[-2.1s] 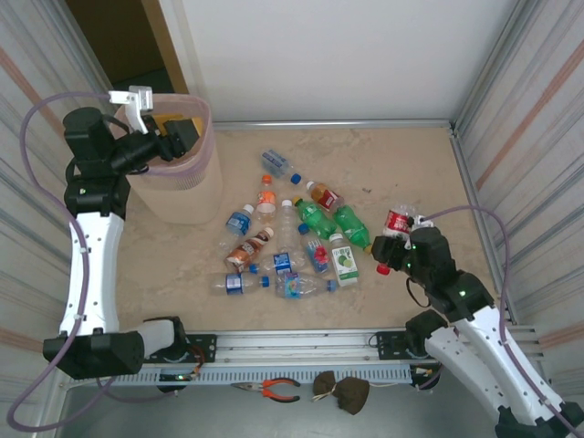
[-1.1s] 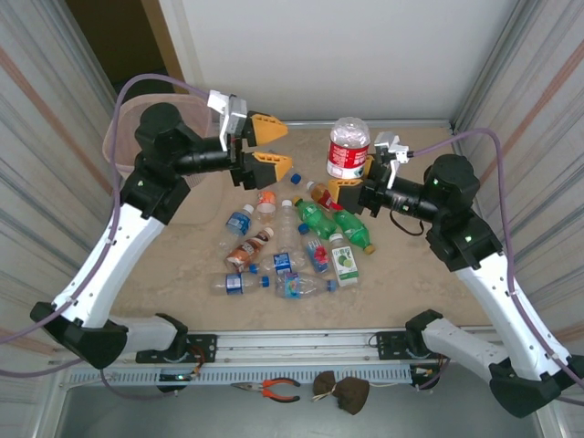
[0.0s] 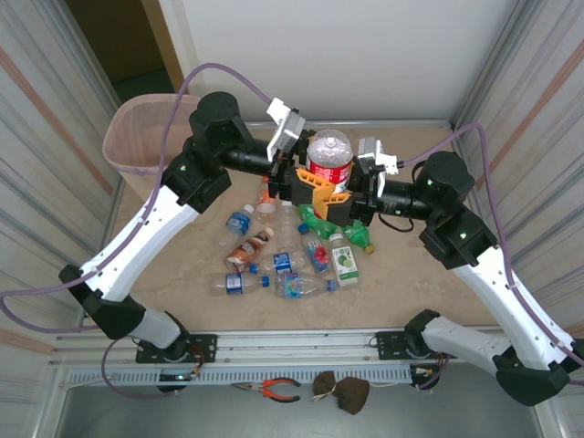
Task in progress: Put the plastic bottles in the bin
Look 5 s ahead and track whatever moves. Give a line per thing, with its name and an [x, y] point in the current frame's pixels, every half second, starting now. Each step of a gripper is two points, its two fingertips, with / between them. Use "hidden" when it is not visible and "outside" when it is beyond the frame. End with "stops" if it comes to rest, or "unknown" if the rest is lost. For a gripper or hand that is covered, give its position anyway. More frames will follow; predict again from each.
clear bottle with red label and red cap: [328, 170] [312, 155] [295, 141] [190, 106] [158, 121] [162, 141] hidden hidden hidden [168, 164] [169, 164]
robot's left gripper: [341, 164]/[333, 190] [341, 167]/[334, 190] [304, 134]/[307, 154] [190, 98]/[207, 106] [149, 113]/[168, 116] [158, 139]/[174, 141] [173, 172]/[188, 172] [177, 179]/[195, 178] [170, 171]/[193, 169] [158, 145]/[183, 143] [155, 127]/[181, 126]
robot's right gripper: [314, 197]/[319, 174] [314, 201]/[321, 169] [327, 209]/[342, 173] [330, 209]/[347, 174] [328, 208]/[345, 175] [328, 208]/[345, 174] [326, 210]/[344, 176] [327, 210]/[346, 177] [325, 207]/[344, 175] [317, 179]/[339, 156] [294, 164]/[312, 148]

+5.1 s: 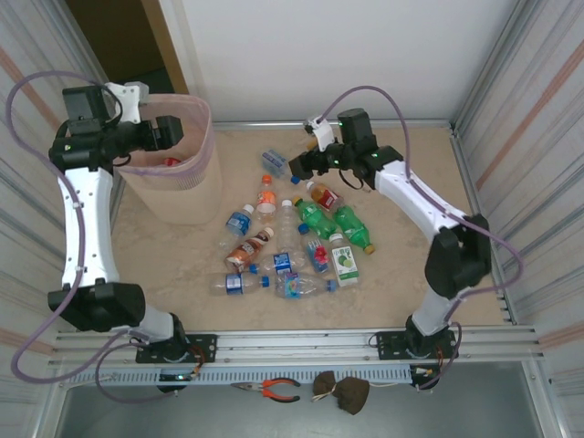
clear bottle with blue label and blue cap: [279, 166] [279, 166] [279, 166] [280, 165] [282, 147] [284, 129] [287, 119] [294, 122] [301, 124] [301, 125] [293, 123]
robot's left gripper: [154, 127]/[180, 126] [162, 138]/[186, 137] [180, 146]/[203, 146] [187, 149]/[210, 149] [187, 148]/[210, 149] [199, 134]/[219, 139] [230, 116]/[248, 132] [273, 111]/[282, 140] [300, 114]/[301, 144] [310, 123]/[309, 146] [310, 124]/[309, 144]
robot's right gripper: [290, 163]/[308, 148] [281, 164]/[297, 151] [276, 173]/[291, 158] [281, 175]/[290, 164] [281, 173]/[289, 164] [284, 143]/[294, 134] [293, 137]/[303, 127] [311, 142]/[318, 126] [311, 152]/[315, 132] [309, 155]/[313, 134] [307, 160]/[314, 130]

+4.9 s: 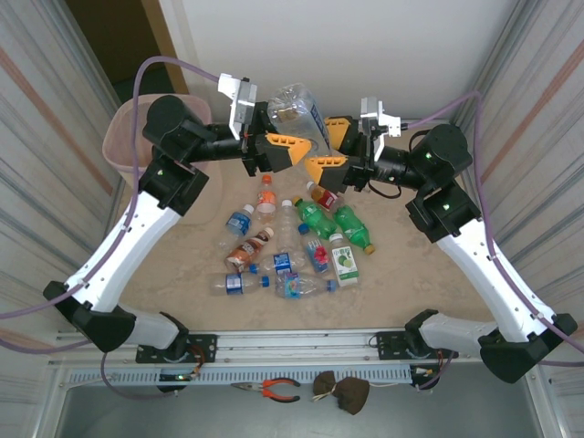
clear bottle with blue label and blue cap: [300, 127] [266, 108] [245, 97] hidden hidden hidden hidden hidden hidden hidden hidden
robot's left gripper: [310, 124]/[309, 145] [284, 106]/[290, 123] [203, 92]/[220, 101] [142, 117]/[161, 123] [138, 144]/[155, 148] [148, 168]/[164, 172] [156, 177]/[176, 180] [155, 177]/[180, 180] [147, 151]/[175, 153] [151, 127]/[178, 127] [168, 117]/[190, 117]
robot's right gripper: [307, 159]/[312, 132] [317, 173]/[329, 140] [324, 180]/[338, 147] [323, 180]/[337, 148] [323, 182]/[336, 151] [322, 183]/[336, 152] [321, 184]/[335, 154] [321, 184]/[336, 154] [323, 183]/[340, 157] [327, 180]/[347, 163] [336, 197]/[357, 188]

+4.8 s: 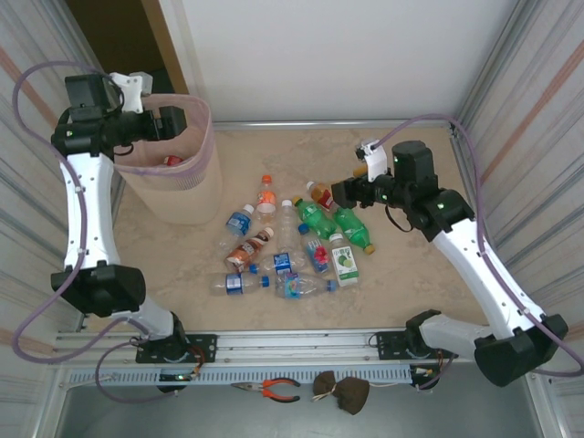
green bottle with yellow cap: [352, 227] [352, 227] [352, 227] [357, 225] [366, 224] [369, 222] [369, 207] [361, 177] [355, 156] [354, 148] [353, 146]
robot's left gripper: [161, 118]/[185, 117] [190, 119]/[210, 121] [220, 130]/[239, 135] [221, 132]/[240, 137] [221, 131]/[240, 137] [224, 131]/[242, 136] [228, 128]/[245, 134] [253, 124]/[267, 136] [310, 129]/[318, 150] [352, 142]/[356, 165] [361, 147]/[364, 166]
robot's right gripper: [333, 186]/[354, 174] [347, 216]/[367, 210] [348, 232]/[368, 226] [347, 233]/[367, 228] [360, 232]/[379, 229] [362, 234]/[381, 232] [364, 223]/[382, 221] [351, 192]/[367, 185] [346, 176]/[360, 162] [344, 171]/[358, 155] [343, 172]/[357, 156]

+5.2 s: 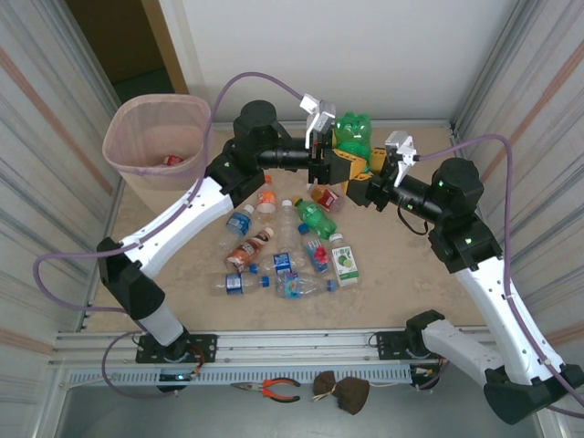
green bottle with yellow cap: [352, 146] [351, 146] [294, 122] [209, 103] [170, 119] [173, 137] [178, 149] [179, 155] [177, 157] stops
robot's left gripper: [362, 148]/[364, 165] [360, 148]/[363, 165] [308, 121]/[318, 136] [195, 99]/[215, 106] [162, 121]/[184, 124] [165, 143]/[184, 144] [174, 168]/[193, 167] [177, 176]/[198, 175] [172, 167]/[196, 166] [166, 147]/[192, 147] [164, 134]/[190, 133]
robot's right gripper: [343, 172]/[357, 156] [340, 178]/[360, 155] [351, 188]/[374, 163] [346, 186]/[368, 163] [341, 182]/[363, 159] [344, 184]/[366, 160] [345, 185]/[367, 162] [346, 185]/[368, 162] [347, 187]/[370, 164] [340, 193]/[363, 174] [335, 210]/[360, 201]

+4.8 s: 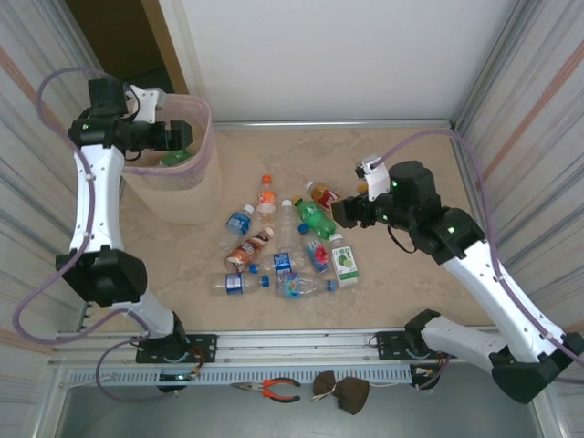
clear bottle with white and green label: [343, 261] [343, 261] [343, 261] [345, 260] [355, 257] [357, 258] hidden [364, 214] [365, 188] [363, 180] [362, 181]
robot's left gripper: [163, 135]/[190, 135] [169, 136]/[194, 135] [177, 146]/[198, 144] [178, 143]/[199, 141] [178, 143]/[199, 140] [180, 143]/[200, 141] [182, 142]/[201, 139] [230, 141]/[246, 145] [306, 160]/[322, 172] [345, 177]/[364, 191] [359, 179]/[373, 189]
robot's right gripper: [334, 203]/[358, 190] [339, 236]/[363, 233] [336, 270]/[361, 267] [335, 273]/[360, 271] [349, 269]/[373, 271] [351, 277]/[376, 275] [353, 270]/[375, 269] [352, 235]/[374, 234] [350, 206]/[370, 203] [345, 199]/[365, 195] [345, 202]/[365, 197]

